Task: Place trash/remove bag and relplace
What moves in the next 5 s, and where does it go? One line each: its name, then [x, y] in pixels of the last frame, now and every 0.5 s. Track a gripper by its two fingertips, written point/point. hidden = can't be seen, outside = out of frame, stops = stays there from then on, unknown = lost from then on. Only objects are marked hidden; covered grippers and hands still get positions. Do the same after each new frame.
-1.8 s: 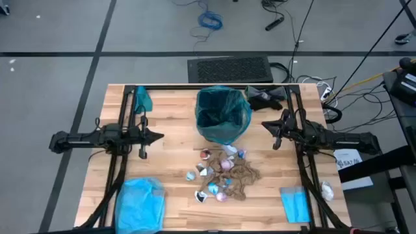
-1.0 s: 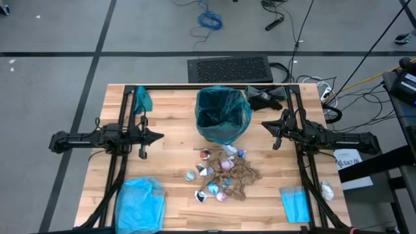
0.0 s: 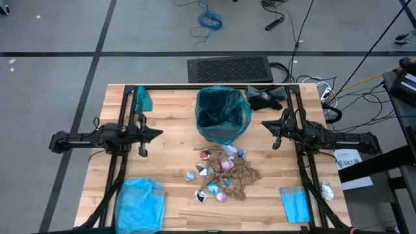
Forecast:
robot's left gripper: [164, 133]/[164, 133] [150, 107]/[150, 107] [150, 110]/[150, 110] [147, 110]/[147, 110] [159, 114]/[159, 114] [165, 117]/[165, 117] [166, 115]/[166, 115] [168, 116]/[168, 116] stops
robot's right gripper: [262, 122]/[262, 122] [269, 111]/[269, 111] [281, 102]/[281, 102] [291, 83]/[291, 83] [266, 95]/[266, 95] [261, 111]/[261, 111] [259, 128]/[259, 128] [248, 146]/[248, 146] [245, 155]/[248, 151] [239, 152]/[243, 149] [238, 155]/[238, 155]

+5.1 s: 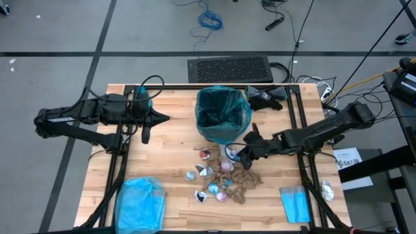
blue and lilac paper ball: [235, 155] [228, 122] hidden hidden hidden hidden hidden hidden hidden hidden hidden
light blue and white paper ball: [190, 175] [190, 175] [190, 175] [190, 175] [190, 175] [192, 175] [194, 165] [206, 124] hidden hidden hidden
robot's left gripper: [170, 118]/[170, 118] [179, 126]/[179, 126] [187, 145]/[187, 148] [189, 167]/[188, 173] [192, 173]/[191, 178] [192, 172]/[192, 176] [195, 167]/[195, 167] [207, 117]/[207, 117] [212, 113]/[213, 117] [203, 117]/[203, 125] [198, 133]/[198, 142]
robot's right gripper: [237, 154]/[237, 154] [232, 115]/[232, 115] [221, 114]/[225, 108] [236, 116]/[240, 110] [243, 127]/[247, 121] [246, 132]/[250, 126] [248, 135]/[253, 129] [246, 145]/[251, 139] [243, 155]/[247, 149] [248, 168]/[252, 163] [244, 168]/[248, 164]

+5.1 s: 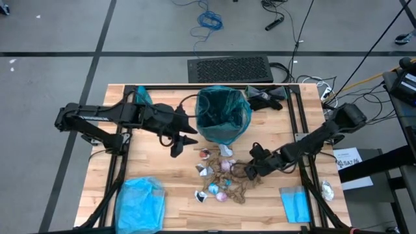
black bin with teal liner: [223, 115] [223, 115] [223, 115] [223, 115] [228, 125] [223, 133] [222, 135] [222, 135] [222, 133] [225, 126] [235, 113]
crumpled brown paper: [240, 167] [233, 166] [227, 120] [227, 121] [230, 131] hidden hidden hidden hidden hidden hidden
robot's left gripper: [197, 133]/[197, 142] [193, 134]/[194, 142] [193, 134]/[193, 142] [192, 132]/[193, 141] [191, 134]/[192, 142] [193, 132]/[194, 140] [189, 118]/[191, 127] [178, 120]/[180, 128] [183, 121]/[186, 127] [183, 126]/[185, 133] [176, 136]/[178, 143]
robot's right gripper: [244, 168]/[248, 164] [239, 164]/[239, 164] [235, 114]/[235, 114] [232, 121]/[235, 116] [247, 167]/[250, 161] [238, 151]/[241, 145] [234, 152]/[237, 147] [234, 154]/[238, 149] [227, 147]/[231, 144] [232, 128]/[232, 128] [221, 113]/[221, 113]

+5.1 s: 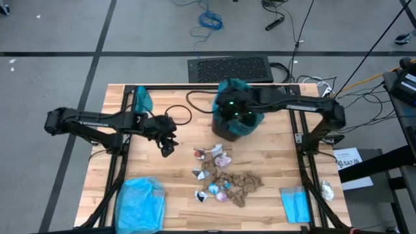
black bin with teal liner: [237, 110] [231, 112] [231, 112] [231, 112] [231, 111] [230, 109] [227, 107] stops
large crumpled brown paper: [248, 182] [248, 182] [248, 182] [248, 182] [248, 182] [248, 182] [248, 182] [248, 182] [245, 182] [240, 182] [237, 149]
robot's left gripper: [176, 138]/[178, 144] [175, 139]/[177, 145] [190, 123]/[192, 130] [201, 111]/[201, 111] [206, 118]/[206, 118] [208, 121]/[208, 121] [196, 124]/[196, 124] [182, 129]/[182, 129] [182, 131]/[182, 131] [181, 130]/[181, 130] [186, 131]/[186, 131]
robot's right gripper: [216, 114]/[216, 114] [209, 123]/[211, 119] [227, 117]/[232, 108] [251, 109]/[251, 109] [256, 116]/[256, 116] [249, 118]/[249, 118] [252, 117]/[253, 117] [253, 176]/[256, 168] [245, 186]/[249, 178] [246, 185]/[246, 185] [236, 135]/[236, 135]

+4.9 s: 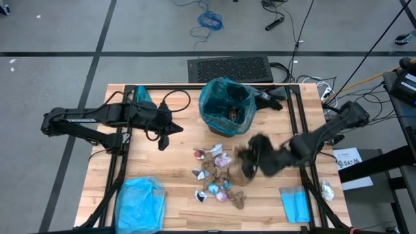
red and white paper ball: [200, 154] [200, 154] [200, 154] [200, 154] [200, 154] [203, 149] [211, 123] [218, 109] [225, 116] [225, 116] hidden
large crumpled brown paper: [238, 162] [233, 99] [227, 108] [232, 112] stops
small crumpled brown paper: [239, 178] [243, 172] [243, 172] [243, 172] [243, 172] [243, 172] [243, 172] [243, 172] [242, 172] [239, 160] [235, 133]
robot's left gripper: [183, 130]/[183, 130] [193, 141]/[193, 141] [193, 141]/[193, 143] [196, 147]/[196, 152] [200, 152]/[200, 157] [201, 153]/[201, 153] [208, 112]/[208, 112] [214, 101]/[215, 105] [203, 107]/[204, 114] [187, 126]/[188, 134] [179, 130]/[182, 138]
robot's right gripper: [238, 151]/[238, 151] [232, 100]/[232, 100] [223, 106]/[228, 98] [244, 115]/[250, 106] [251, 123]/[257, 115] [258, 132]/[264, 125] [251, 154]/[257, 149] [248, 174]/[252, 168] [242, 176]/[248, 170] [243, 171]/[244, 171] [237, 147]/[237, 147]

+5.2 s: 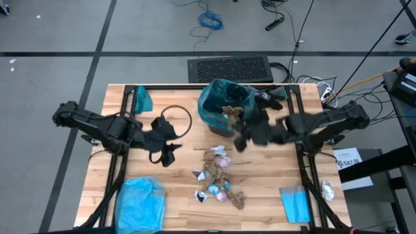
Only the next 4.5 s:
small crumpled brown paper: [233, 122] [228, 99] [222, 104] [220, 108] stops
crumpled brown paper scrap: [209, 160] [209, 160] [209, 160] [209, 160] [209, 160] [210, 160] [211, 143] [214, 117] [220, 109] [222, 111]
robot's left gripper: [180, 139]/[182, 146] [186, 154]/[188, 161] [188, 156]/[190, 163] [198, 158]/[200, 166] [206, 151]/[207, 158] [207, 154]/[208, 160] [208, 158]/[208, 158] [212, 105]/[212, 105] [220, 101]/[221, 106] [197, 98]/[198, 107]
robot's right gripper: [234, 124]/[234, 124] [231, 100]/[231, 100] [220, 102]/[226, 96] [233, 114]/[237, 108] [246, 143]/[250, 137] [248, 152]/[253, 147] [251, 152]/[256, 147] [242, 164]/[247, 158] [229, 172]/[233, 165] [228, 185]/[233, 177]

